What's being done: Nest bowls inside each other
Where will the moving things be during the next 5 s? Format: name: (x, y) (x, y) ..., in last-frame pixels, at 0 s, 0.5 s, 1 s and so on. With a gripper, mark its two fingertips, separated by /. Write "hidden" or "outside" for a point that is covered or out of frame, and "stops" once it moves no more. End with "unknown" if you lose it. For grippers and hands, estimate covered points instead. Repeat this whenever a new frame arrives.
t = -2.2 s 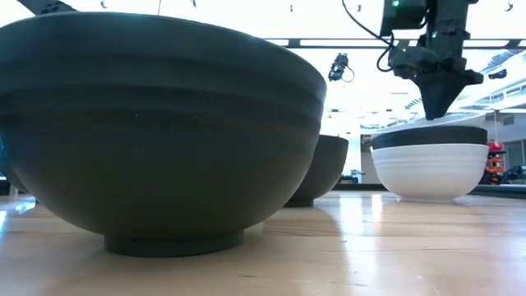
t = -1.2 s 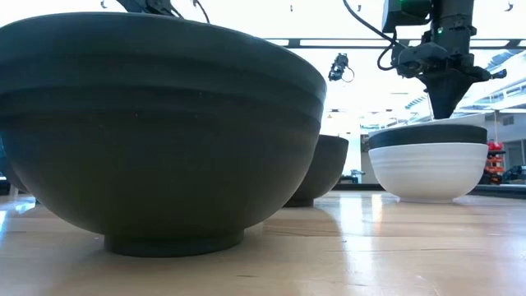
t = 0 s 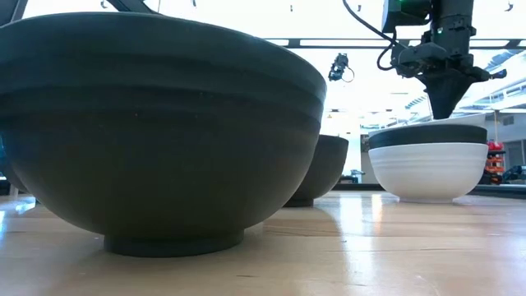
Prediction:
robot's left gripper: (171, 174)/(172, 175) (169, 167)/(169, 168) (183, 149)/(183, 149) (226, 109)/(227, 109) (250, 120)/(250, 120) (236, 120)/(236, 120) (258, 120)/(258, 120) (254, 147)/(254, 147) (248, 152)/(248, 152) (245, 155)/(246, 156) (247, 126)/(250, 126)

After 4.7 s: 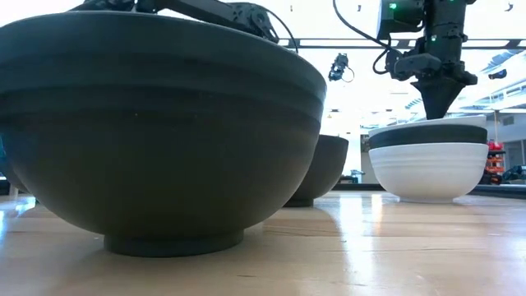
robot's left gripper: (238, 149)/(239, 150) (251, 119)/(253, 119) (251, 114)/(253, 114) (249, 116)/(250, 116) (250, 138)/(251, 138) (251, 145)/(253, 144) (250, 153)/(253, 152) (241, 153)/(243, 152) (246, 140)/(249, 138) (250, 145)/(253, 145) (251, 155)/(254, 155)
robot's right gripper: (433, 123)/(435, 123) (435, 122)/(440, 123) (447, 134)/(453, 134) (435, 137)/(441, 138) (416, 126)/(421, 128) (407, 125)/(411, 127) stops

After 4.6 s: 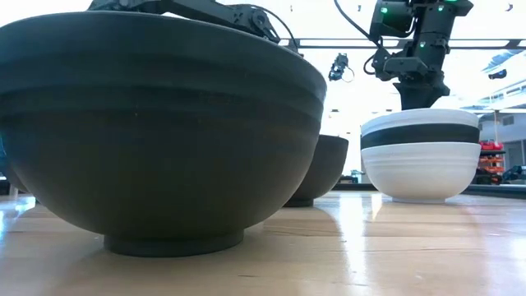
black bowl: (294, 170) (294, 170) (294, 170) (294, 170) (294, 170) (294, 170) (294, 170) (294, 170) (291, 168) (287, 165) (283, 163)
robot's left gripper: (250, 148)/(252, 148) (252, 157)/(255, 157) (253, 166)/(257, 166) (249, 171)/(251, 172) (243, 169)/(243, 169) (242, 157)/(242, 157) (239, 144)/(239, 144) (246, 83)/(246, 82) (244, 58)/(243, 57) (244, 86)/(242, 85) (262, 118)/(261, 118)

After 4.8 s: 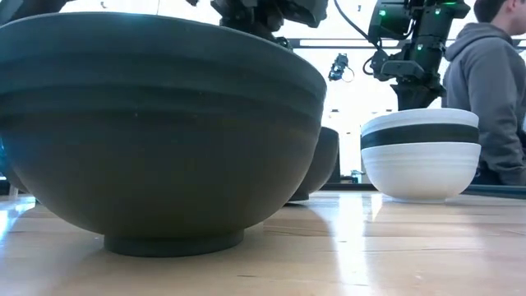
black bowl: (285, 164) (279, 163) (273, 163) (267, 162) (271, 161) (274, 168) stops
white bowl: hidden hidden hidden hidden (270, 147) (273, 154) (276, 158) stops
robot's left gripper: (250, 112)/(248, 112) (257, 139)/(256, 139) (254, 140)/(251, 140) (256, 129)/(248, 127) (264, 121)/(258, 118) (264, 139)/(260, 135) (266, 156)/(263, 157) (265, 157)/(262, 158) (263, 146)/(260, 146) (261, 105)/(261, 100) (249, 66)/(242, 54)
robot's right gripper: (402, 126)/(406, 127) (402, 126)/(406, 127) (402, 126)/(406, 127) (401, 126)/(405, 127) (401, 126)/(405, 128) (408, 134)/(412, 135) (404, 134)/(408, 135) (404, 133)/(408, 134) (404, 133)/(407, 134) (405, 133)/(409, 135) (414, 126)/(418, 128)

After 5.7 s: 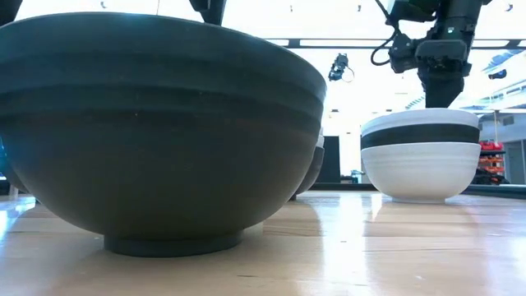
black bowl: (156, 134) (156, 134) (156, 134) (156, 134) (156, 134) (165, 141) (164, 143) (178, 123) (217, 82) (240, 65) (254, 74)
robot's left gripper: (222, 48)/(213, 34) (198, 21)/outside (202, 41)/(197, 2) (187, 70)/(177, 26) (168, 130)/(152, 108) (158, 171)/(146, 168) (165, 160)/(164, 161) (176, 155)/(176, 156) (228, 81)/(228, 81) (256, 55)/(257, 54) (280, 70)/(281, 70)
robot's right gripper: (430, 122)/(431, 124) (427, 114)/(427, 117) (434, 110)/(433, 113) (434, 110)/(433, 113) (434, 110)/(433, 113) (434, 110)/(433, 113) (433, 110)/(432, 113) (434, 110)/(432, 113) (437, 111)/(435, 114) stops

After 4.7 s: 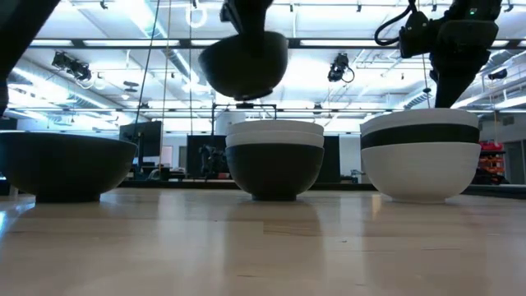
black bowl: (243, 67) (261, 79) (260, 102) (263, 122) (264, 125) (263, 124) (260, 125) (257, 125) stops
black bowl: (275, 172) (275, 172) (273, 172) (266, 172) (263, 172) (262, 172) (259, 172) stops
white bowl: (275, 160) (275, 160) (273, 160) (266, 160) (263, 160) (262, 159) (259, 159) stops
white bowl: (275, 149) (275, 149) (273, 149) (266, 149) (263, 149) (262, 148) (259, 148) stops
robot's left gripper: (258, 63)/(258, 63) (277, 74)/(277, 73) (267, 102)/(267, 101) (269, 127)/(269, 127) (272, 124)/(273, 124) (264, 124)/(266, 123) (265, 124)/(266, 124) (265, 124)/(268, 123) (269, 112)/(276, 110) (267, 111)/(268, 111) (271, 111)/(271, 110)

